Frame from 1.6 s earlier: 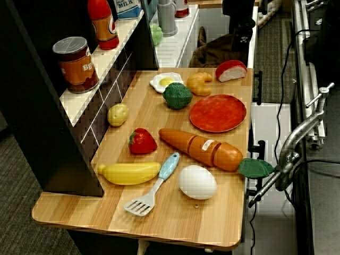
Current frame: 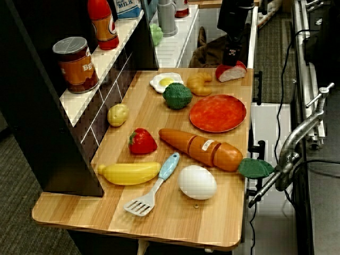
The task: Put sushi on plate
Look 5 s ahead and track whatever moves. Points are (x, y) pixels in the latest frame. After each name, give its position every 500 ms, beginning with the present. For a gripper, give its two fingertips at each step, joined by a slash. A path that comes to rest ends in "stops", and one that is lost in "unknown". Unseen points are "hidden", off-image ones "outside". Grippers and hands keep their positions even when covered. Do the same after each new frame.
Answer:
red and white toy sushi: (231, 71) (231, 71) (231, 71) (231, 72) (230, 73) (225, 68) (217, 59) (215, 86) (219, 97) (224, 105) (227, 109)
black robot gripper: (229, 65)/(235, 51) (233, 66)/(233, 51) (236, 67)/(230, 52) (240, 72)/(231, 57) (242, 81)/(234, 65) (240, 79)/(231, 63) (235, 70)/(223, 55) (233, 97)/(221, 81) (233, 104)/(221, 86) (235, 106)/(222, 85) (235, 107)/(223, 84)

